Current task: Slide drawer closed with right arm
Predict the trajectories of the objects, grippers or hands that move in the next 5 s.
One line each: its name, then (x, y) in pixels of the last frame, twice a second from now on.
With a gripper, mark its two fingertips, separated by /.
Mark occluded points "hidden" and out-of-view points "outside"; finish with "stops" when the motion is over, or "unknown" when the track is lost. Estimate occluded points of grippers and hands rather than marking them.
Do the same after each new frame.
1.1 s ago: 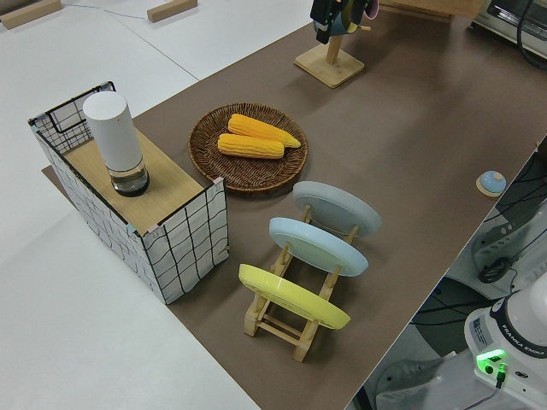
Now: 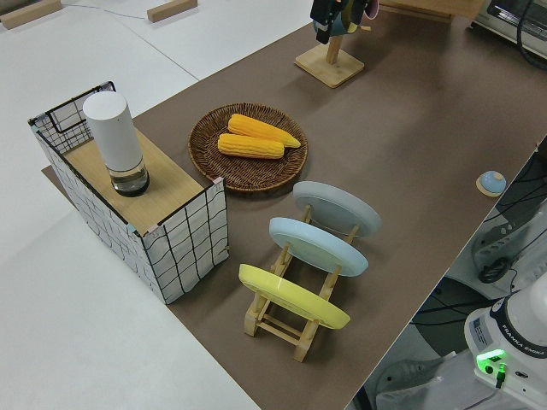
black robot gripper: outside outside outside outside outside (435, 16)/(438, 15) (432, 12)/(435, 11) (428, 7)/(431, 6) (426, 3)/(428, 2) outside outside

